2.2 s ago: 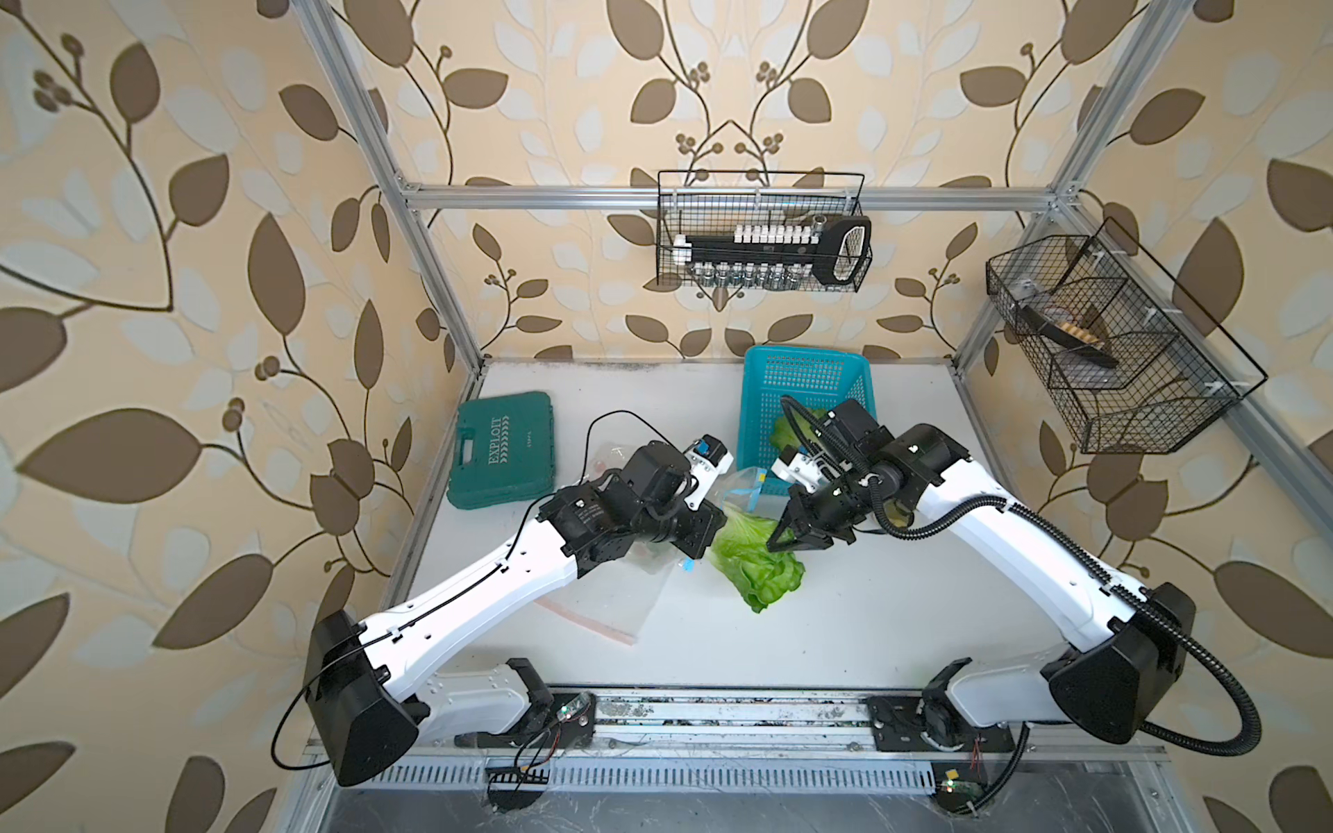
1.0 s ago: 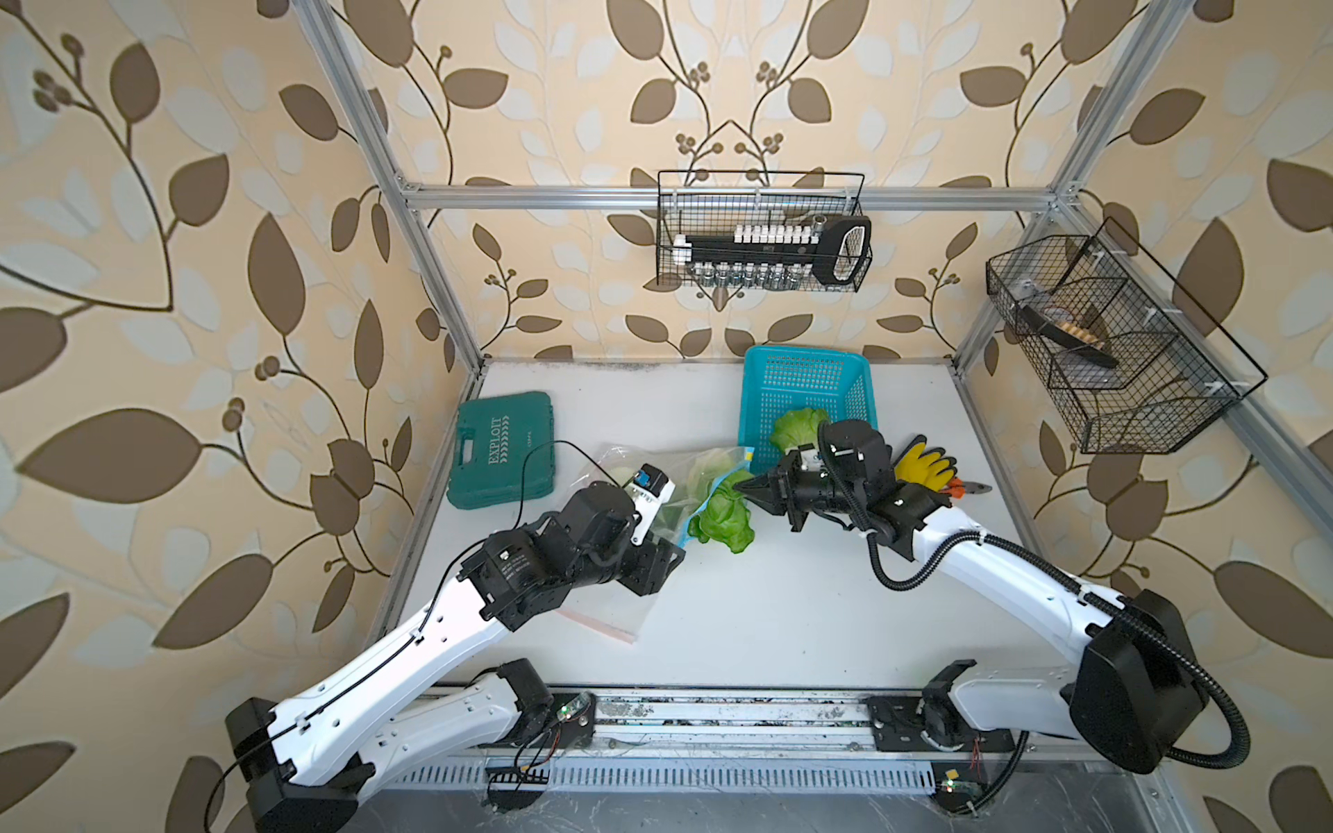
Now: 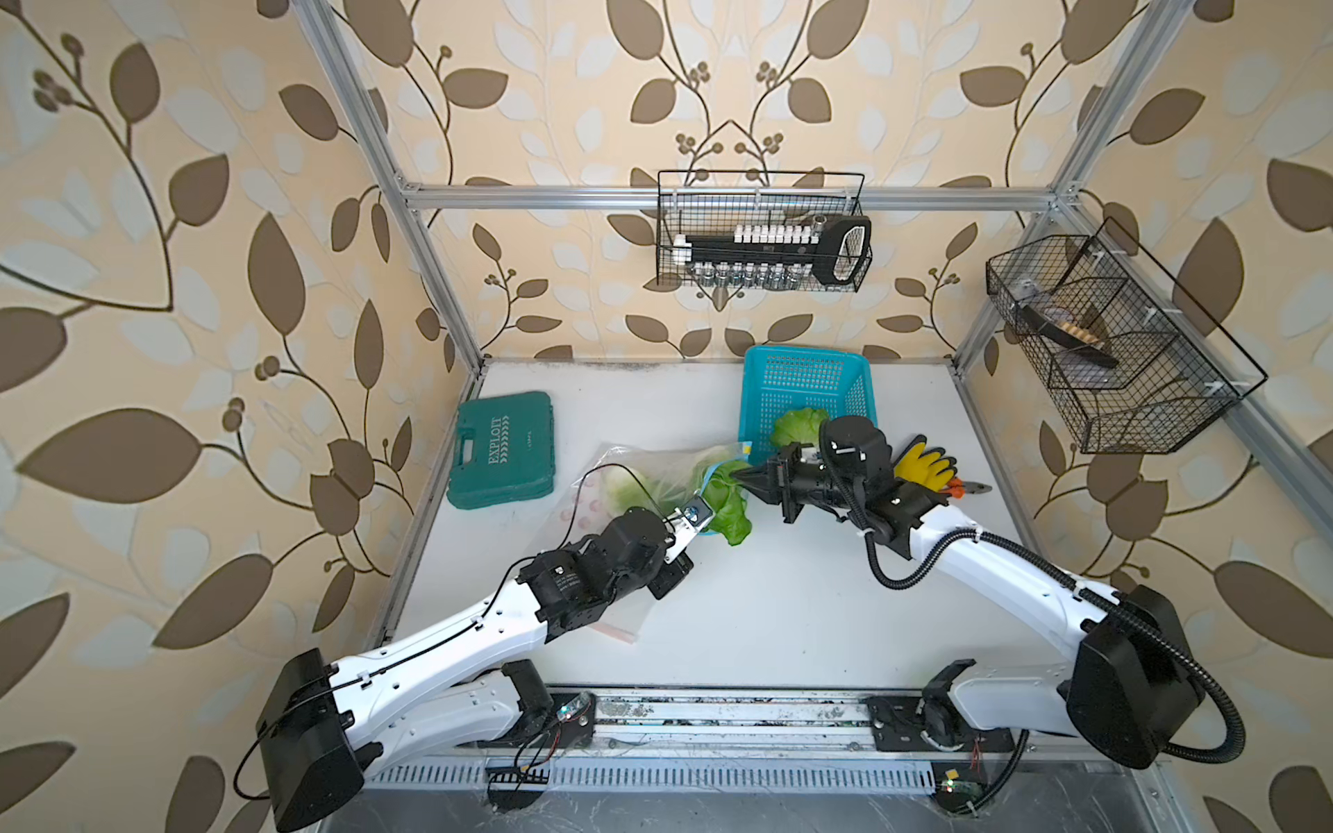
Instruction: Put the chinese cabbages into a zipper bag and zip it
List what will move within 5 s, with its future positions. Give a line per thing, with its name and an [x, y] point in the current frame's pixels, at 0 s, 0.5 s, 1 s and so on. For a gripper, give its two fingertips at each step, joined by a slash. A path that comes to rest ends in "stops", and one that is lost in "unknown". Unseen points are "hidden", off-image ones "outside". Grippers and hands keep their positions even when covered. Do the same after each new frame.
chinese cabbage: [721, 506] [730, 516] [730, 514] [720, 497] [710, 480] [709, 484] [711, 492] [712, 502] [712, 510] [717, 508] [721, 499]
chinese cabbage: [644, 504] [647, 553] [648, 573] [653, 572] [657, 571] [672, 568] [690, 565] [703, 564] stops
clear bag with blue zipper: [658, 496] [664, 530] [665, 544] [669, 546] [674, 547] [687, 544] [702, 539] stops
zipper bag with pink dots: [617, 558] [603, 580] [593, 592] [589, 594] stops
robot's left gripper: [686, 539]/[687, 540] [720, 544]/[721, 546] [716, 554]/[717, 555] [717, 554]/[718, 555] [725, 529]/[727, 530] [746, 509]/[759, 524] [651, 440]/[690, 458] [653, 465]/[679, 463] [673, 470]/[687, 478] [674, 485]/[680, 492] [674, 475]/[676, 477]
robot's right gripper: [732, 476]/[732, 476] [714, 474]/[714, 474] [721, 470]/[739, 488] [744, 514]/[774, 539] [725, 499]/[726, 499] [709, 456]/[709, 456] [716, 470]/[716, 470] [724, 473]/[724, 473] [719, 487]/[719, 486] [720, 483]/[720, 483] [740, 465]/[749, 451]

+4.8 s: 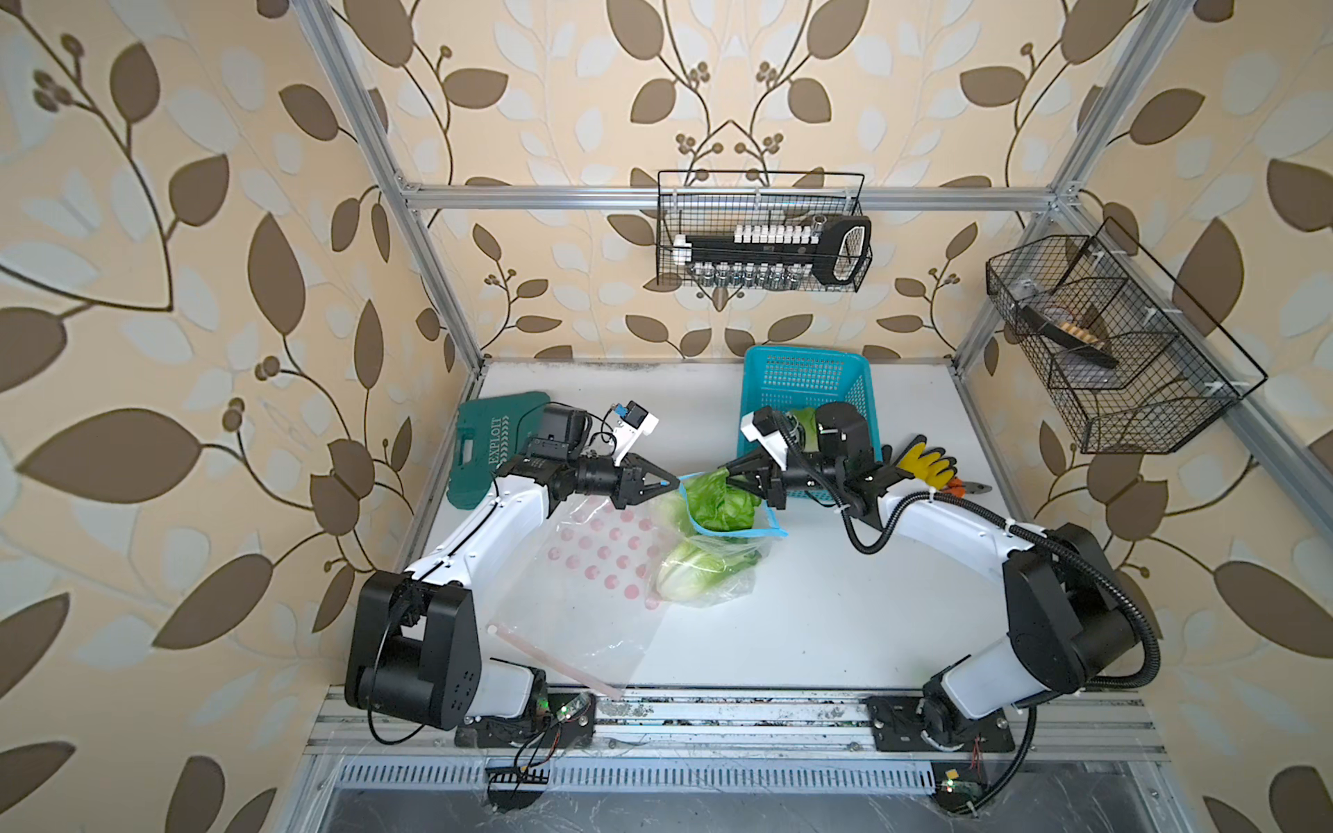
chinese cabbage: [721, 504] [721, 491] [718, 497] [716, 491] [716, 487] [716, 487] [719, 460] [729, 493] stops
chinese cabbage: [706, 569] [706, 564] [704, 564] [704, 564] [704, 564] [704, 562] [708, 512] [734, 540] [742, 550] stops
clear bag with blue zipper: [714, 539] [710, 533] [708, 535] [706, 531] [706, 529] [706, 529] [719, 475] [733, 493] [739, 503] stops
robot's left gripper: [676, 482]/[678, 484] [671, 470]/[673, 472] [670, 470]/[672, 472] [667, 466]/[669, 468] [667, 465]/[670, 467] [667, 464]/[670, 466] [655, 433]/[658, 435] [662, 453]/[669, 459] [665, 469]/[677, 487] [663, 452]/[677, 471] [673, 450]/[676, 454]
robot's right gripper: [720, 476]/[720, 472] [785, 488]/[799, 469] [774, 527]/[784, 510] [774, 533]/[783, 516] [757, 516]/[761, 506] [763, 505]/[763, 505] [793, 454]/[793, 454] stops

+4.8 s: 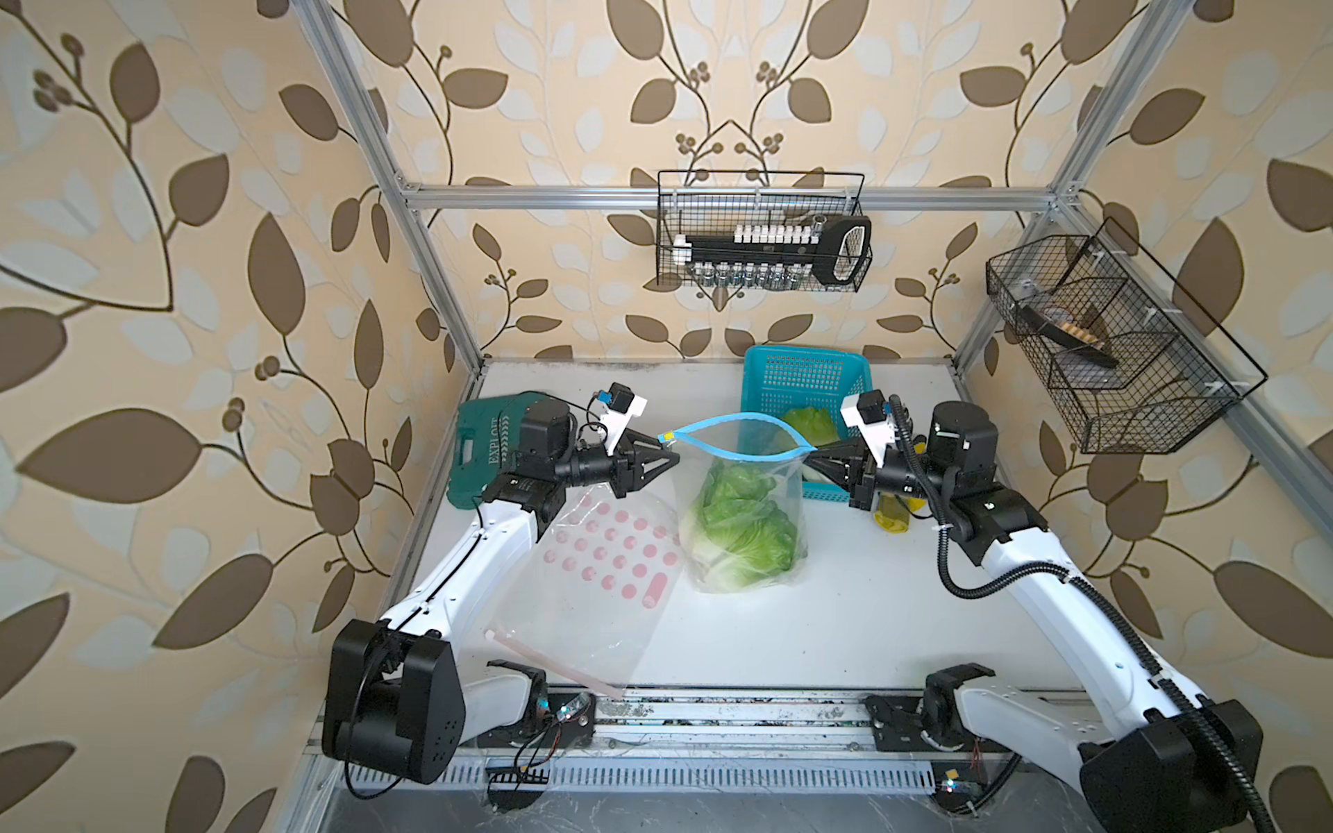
chinese cabbage: [746, 552] [742, 548] [722, 544] [719, 542] stops
robot's left gripper: [671, 447]/[678, 457] [675, 450]/[676, 450] [690, 459]/[691, 460] [697, 467]/[697, 468] [693, 473]/[694, 474] [692, 472]/[693, 473] [687, 465]/[688, 466] stops
robot's right gripper: [801, 456]/[801, 456] [807, 455]/[811, 447] [752, 442]/[768, 411] [703, 470]/[717, 438] [686, 475]/[697, 447] [691, 454]/[693, 450] [692, 449]/[693, 447] [702, 450]/[702, 449] [703, 451]/[703, 451] [704, 454]/[705, 452] [701, 464]/[706, 451]

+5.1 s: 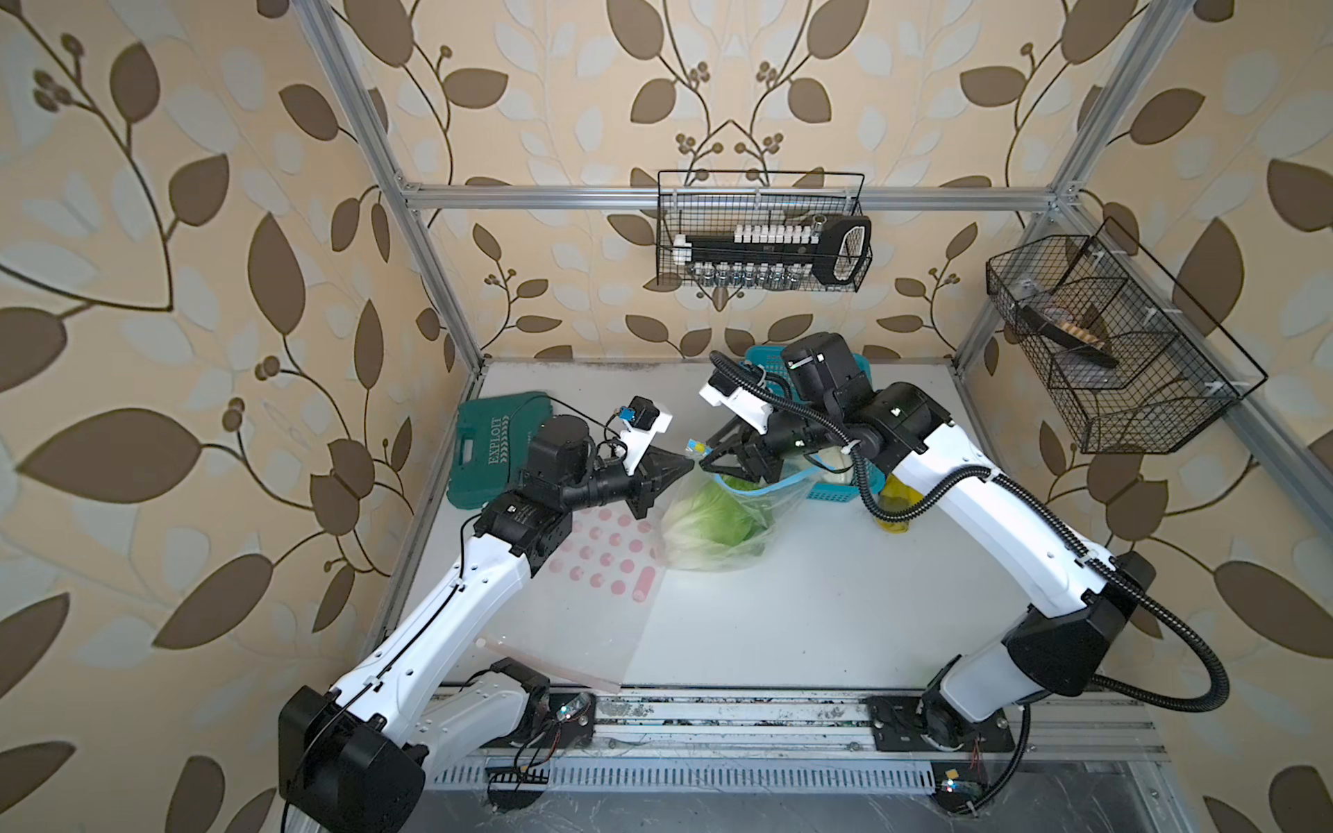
clear bag with blue zipper: [729, 504] [733, 502] [733, 502] [735, 504] [740, 511] [742, 512] [742, 510] [735, 506] [723, 498] [715, 486] [709, 479]
robot's left gripper: [690, 461]/[691, 463] [695, 466]/[696, 467] [696, 466]/[696, 468] [687, 470]/[701, 492] [699, 471]/[705, 487] [705, 474]/[707, 478] [702, 472]/[703, 473] [681, 449]/[682, 450] [660, 442]/[661, 443] [646, 441]/[647, 441] [641, 450]/[643, 450]
robot's right gripper: [702, 464]/[710, 446] [711, 457]/[721, 437] [697, 455]/[700, 448] [697, 456]/[697, 455] [698, 471]/[698, 470] [698, 474]/[698, 472] [706, 468]/[707, 466] [748, 462]/[748, 461] [801, 450]/[802, 449] [798, 441]/[818, 432] [759, 496]/[793, 487]

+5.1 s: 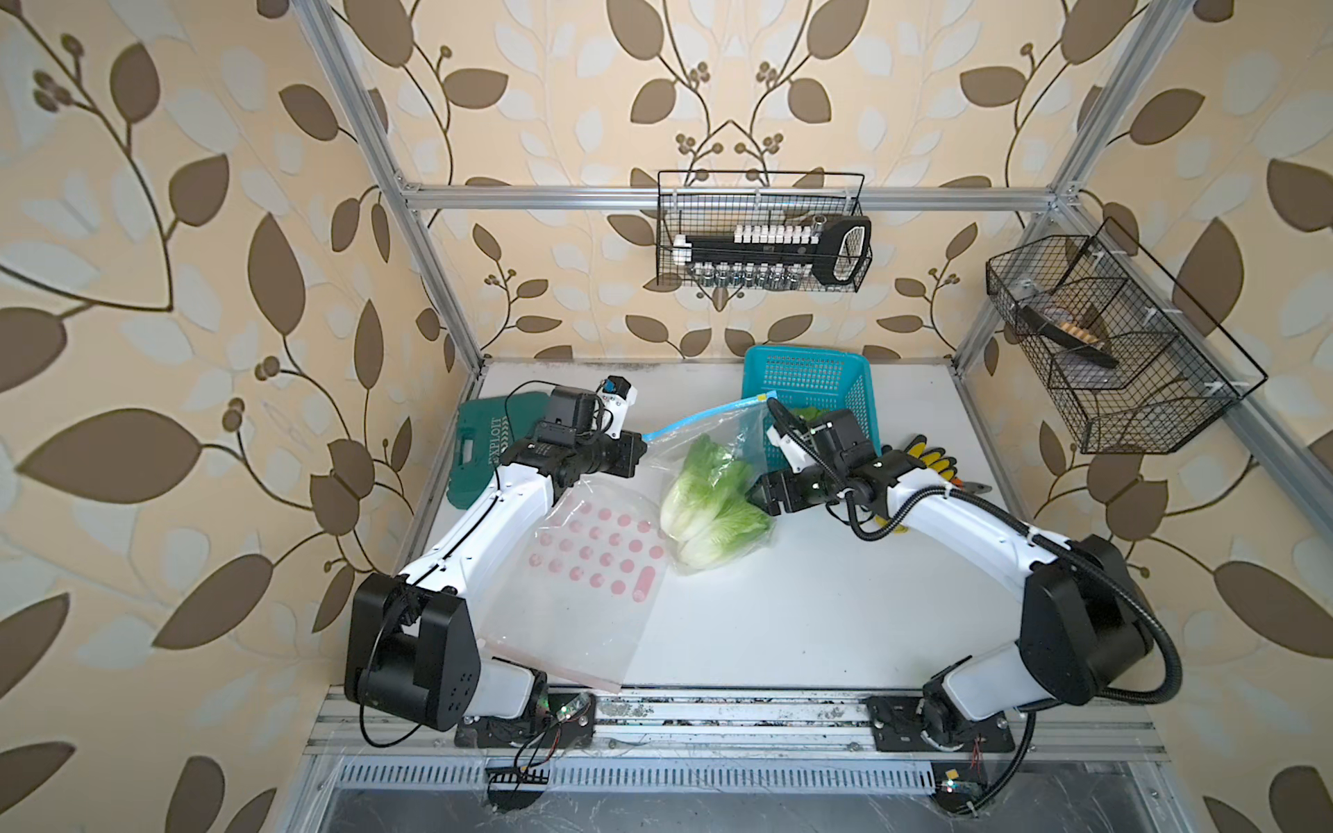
chinese cabbage: [698, 485] [683, 485] [727, 527] [749, 541] [754, 545] [736, 541] [673, 521] [655, 513] [678, 537] [627, 516] [591, 490]
chinese cabbage: [723, 533] [706, 533] [785, 552] [813, 562] [819, 564] [801, 563] [734, 541] [709, 544] [726, 580] [657, 566] [611, 540]
clear bag with blue zipper: [708, 479] [694, 483] [737, 519] [762, 529] [766, 531] [750, 530] [687, 513] [677, 506] [708, 537] [651, 525] [610, 502]
zipper bag with pink dots: [573, 585] [573, 585] [591, 587] [591, 591] [603, 588] [592, 541] [570, 424] [578, 422] [627, 426] [649, 414] [657, 415]
robot's left gripper: [643, 448]/[645, 449] [628, 454]/[651, 456] [584, 480]/[625, 476] [624, 576]/[666, 576] [637, 588]/[667, 594] [617, 537]/[619, 537] [567, 427]/[569, 427] [573, 420]/[575, 420] [617, 426]/[619, 426] [647, 419]/[649, 419] [656, 406]/[658, 406]
robot's right gripper: [748, 497]/[781, 488] [729, 490]/[730, 489] [777, 498]/[777, 498] [800, 505]/[800, 505] [804, 502]/[804, 502] [791, 520]/[791, 520] [690, 477]/[690, 477] [671, 498]/[700, 501] [742, 560]/[782, 541] [706, 600]/[735, 595] [691, 551]/[721, 540]

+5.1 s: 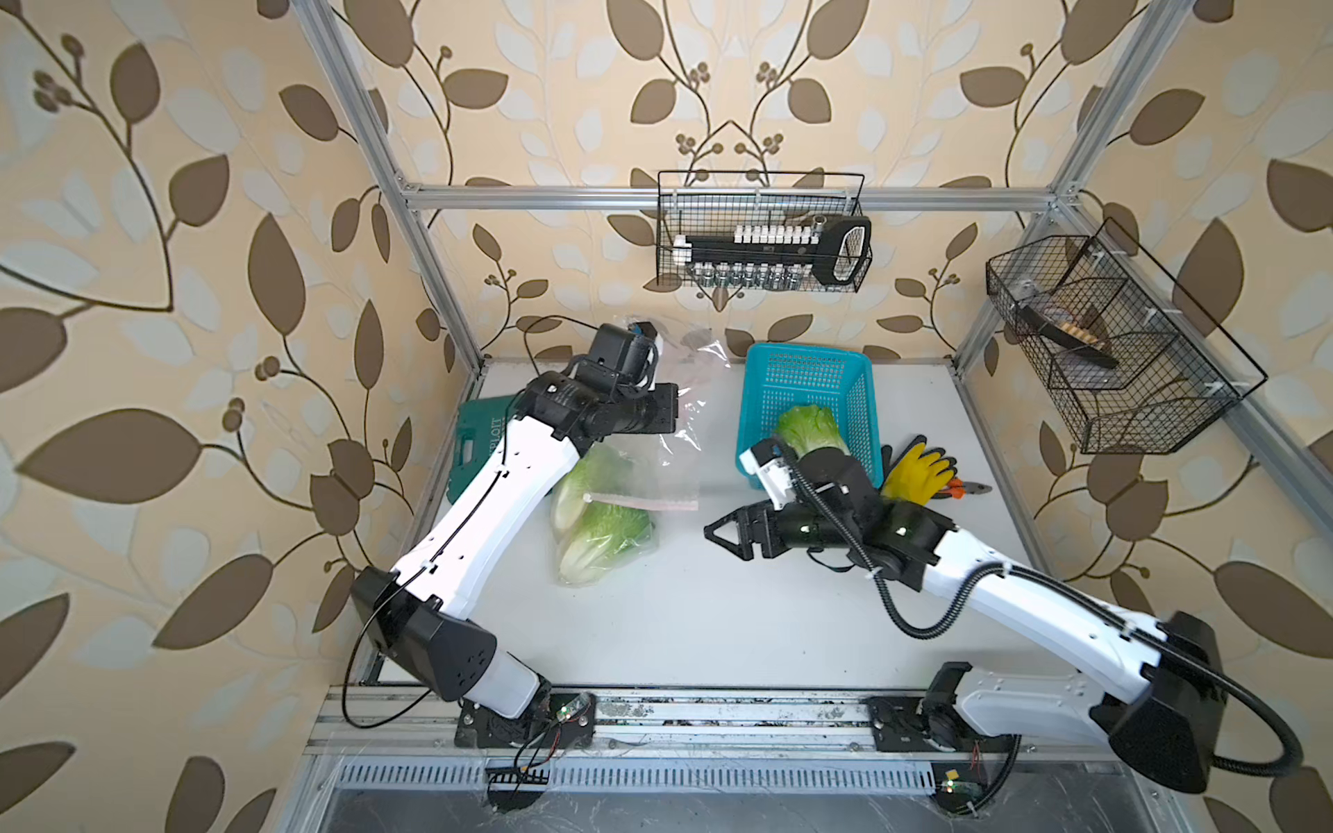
zipper bag with pink dots: [658, 416] [696, 410] [716, 409] [732, 410] [739, 414] [745, 421] [747, 428] [714, 403] [658, 368] [680, 437] [698, 491]
robot's left gripper: [669, 411]/[671, 411] [711, 416]/[713, 416] [646, 413]/[675, 403] [690, 458]/[704, 435] [708, 432]/[715, 420] [719, 437]/[723, 431] [704, 419]/[707, 414] [697, 372]/[697, 372] [711, 370]/[713, 370] [743, 475]/[744, 476] [754, 476]/[755, 476]
robot's right gripper: [706, 533]/[736, 522] [697, 482]/[715, 485] [741, 437]/[741, 437] [765, 414]/[765, 415] [764, 412]/[764, 412] [758, 415]/[758, 415] [751, 424]/[751, 424] [760, 433]/[756, 447] [776, 450]/[797, 460] [772, 465]/[797, 475] [750, 481]/[774, 491]

